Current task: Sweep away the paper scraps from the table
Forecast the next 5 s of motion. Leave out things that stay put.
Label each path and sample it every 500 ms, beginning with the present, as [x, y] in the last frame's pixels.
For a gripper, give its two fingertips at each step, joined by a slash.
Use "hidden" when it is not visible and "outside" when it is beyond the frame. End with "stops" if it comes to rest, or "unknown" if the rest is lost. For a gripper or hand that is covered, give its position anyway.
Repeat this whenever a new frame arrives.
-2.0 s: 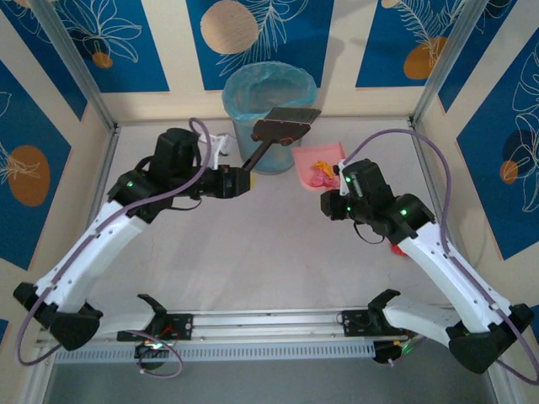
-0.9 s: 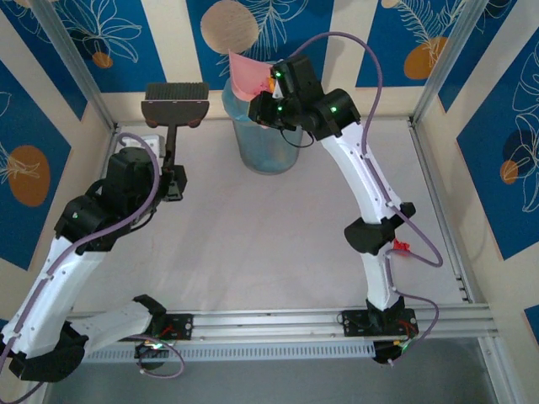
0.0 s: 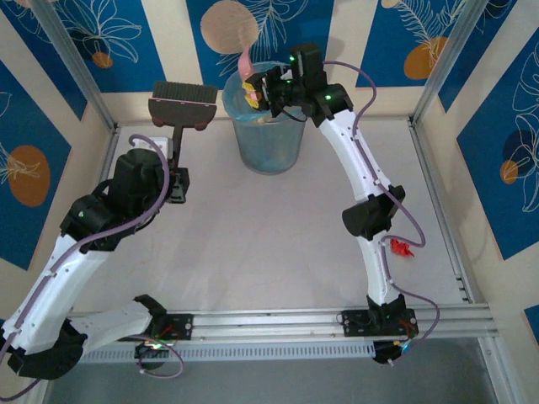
dark brown hand brush: [182, 120] [184, 119] [208, 122] [233, 126] [277, 147] [351, 191] [398, 224] [393, 238] [367, 237] [306, 226] [245, 216]
pink dustpan: [248, 71] [248, 68] [307, 97] [367, 126] [414, 141] [432, 146] [433, 166] [425, 180] [408, 184] [367, 196] [326, 207]
red paper scrap: [401, 247] [401, 247] [401, 247] [401, 247] [401, 247] [401, 247] [401, 247] [401, 247] hidden hidden [223, 217]
robot's left gripper: [172, 171]/[183, 171] [173, 171]/[183, 171] [173, 170]/[184, 171] [194, 171]/[204, 172] [245, 186]/[253, 189] [311, 223]/[317, 228] [365, 240]/[370, 247] [355, 255]/[360, 261] [332, 252]/[337, 259] [275, 254]/[281, 260] [220, 246]/[229, 248]
robot's right gripper: [244, 87]/[246, 95] [242, 80]/[243, 89] [261, 77]/[264, 85] [362, 131]/[366, 139] [393, 167]/[397, 176] [410, 159]/[414, 168] [415, 195]/[419, 205] [407, 204]/[412, 213] [394, 205]/[398, 213] [371, 216]/[376, 224] [327, 222]/[334, 226]

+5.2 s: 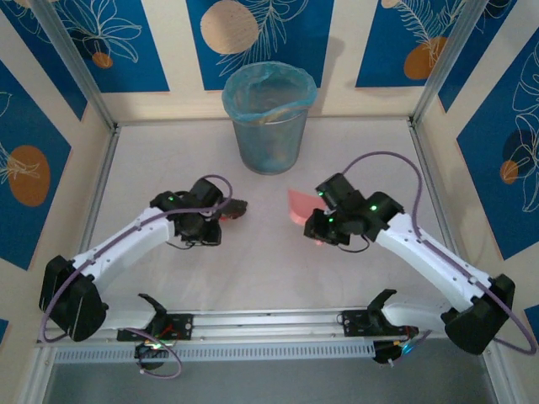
dark brown hand brush: [221, 212] [215, 203] [216, 203] [218, 203] [219, 205] [213, 210] [208, 214] [211, 212] [211, 207] [194, 179] [182, 165]
pink dustpan: [310, 211] [254, 254] [248, 245] [242, 237] [238, 230] [237, 229] [237, 228] [240, 226] [244, 220] [248, 204] [251, 183]
red paper scrap: [223, 217] [225, 213] [225, 213] [225, 213] [225, 213] [225, 216] [226, 218] [233, 217] [239, 213] [239, 197] [237, 183]
robot's left gripper: [206, 240]/[215, 240] [206, 225]/[214, 222] [206, 216]/[214, 214] [204, 222]/[212, 220] [210, 225]/[217, 223] [195, 224]/[203, 223] [193, 239]/[201, 236] [205, 241]/[213, 238] [196, 235]/[204, 232] [184, 217]/[193, 215] [171, 204]/[180, 202]
robot's right gripper: [309, 232]/[317, 235] [274, 270]/[281, 267] [264, 268]/[270, 264] [259, 255]/[266, 251] [256, 250]/[262, 246] [256, 247]/[262, 243] [253, 246]/[260, 242] [255, 244]/[261, 241] [258, 239]/[265, 235] [262, 230]/[269, 226] [263, 213]/[271, 209]

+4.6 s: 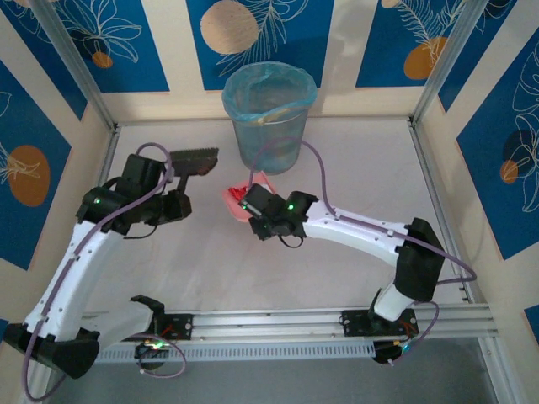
dark brown hand brush: [190, 173] [180, 163] [194, 163] [211, 165] [220, 165] [229, 165] [229, 164] [239, 172] [260, 189] [269, 197] [277, 214]
pink dustpan: [249, 200] [252, 178] [244, 114] [257, 81] [251, 74] [245, 67] [248, 65] [259, 53] [330, 85] [369, 170] [339, 199]
red paper scrap: [238, 194] [237, 180] [234, 126] [255, 90] hidden hidden hidden hidden hidden hidden hidden
robot's left gripper: [178, 209]/[187, 207] [172, 204]/[181, 202] [179, 201]/[189, 201] [193, 207]/[202, 208] [200, 206]/[209, 209] [201, 204]/[210, 208] [201, 203]/[210, 208] [208, 208]/[216, 213] [221, 221]/[229, 227] [230, 225]/[237, 231] [241, 235]/[247, 240]
robot's right gripper: [261, 225]/[269, 221] [264, 207]/[272, 204] [245, 144]/[254, 142] [258, 110]/[266, 112] [253, 102]/[259, 107] [242, 81]/[244, 90] [244, 76]/[244, 85] [257, 69]/[259, 78] [323, 120]/[329, 124] [361, 196]/[368, 200] [338, 221]/[345, 223]

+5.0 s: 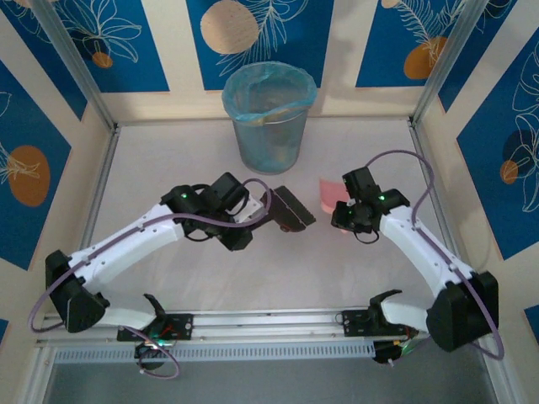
dark brown hand brush: [277, 214] [287, 230] [289, 227] [288, 225] stops
pink dustpan: [339, 199] [330, 200] stops
robot's left gripper: [240, 234]/[246, 240] [253, 243]/[258, 249] [254, 244]/[259, 250] [251, 243]/[256, 249] [248, 244]/[254, 250] [244, 245]/[251, 253] [243, 211]/[265, 231] [174, 187]/[208, 190] [136, 203]/[167, 192] [138, 204]/[168, 197] [150, 195]/[180, 193]
robot's right gripper: [338, 221]/[345, 223] [331, 217]/[338, 218] [329, 219]/[336, 219] [329, 218]/[336, 218] [324, 218]/[343, 219] [333, 207]/[353, 211] [365, 200]/[391, 216] [379, 204]/[407, 222] [364, 203]/[394, 213] [352, 200]/[381, 204] [346, 183]/[374, 185]

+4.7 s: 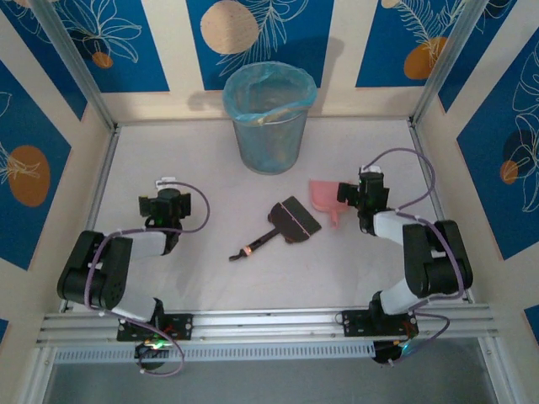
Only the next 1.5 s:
robot's left gripper: [148, 197]/[178, 195] [154, 194]/[184, 193] [163, 192]/[192, 195] [161, 191]/[190, 193]

